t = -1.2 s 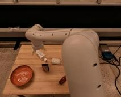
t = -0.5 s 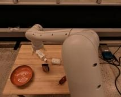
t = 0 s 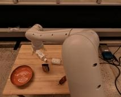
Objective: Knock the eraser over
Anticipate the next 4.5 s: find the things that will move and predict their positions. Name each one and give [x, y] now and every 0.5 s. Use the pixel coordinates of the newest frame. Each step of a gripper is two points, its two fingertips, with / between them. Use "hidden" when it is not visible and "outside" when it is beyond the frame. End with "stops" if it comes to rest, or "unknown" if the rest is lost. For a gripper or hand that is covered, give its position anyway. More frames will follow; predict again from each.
black eraser: [46, 68] [46, 68] [46, 68] [46, 68] [46, 68] [46, 68] [46, 68] [45, 69] [45, 72] [45, 78]
robot's right gripper: [45, 51]/[32, 56] [45, 51]/[32, 56] [45, 51]/[32, 56] [45, 51]/[32, 56] [45, 51]/[32, 56] [45, 55]/[32, 59] [46, 59]/[33, 63] [45, 64]/[32, 69] [44, 66]/[30, 72] [43, 67]/[29, 73]

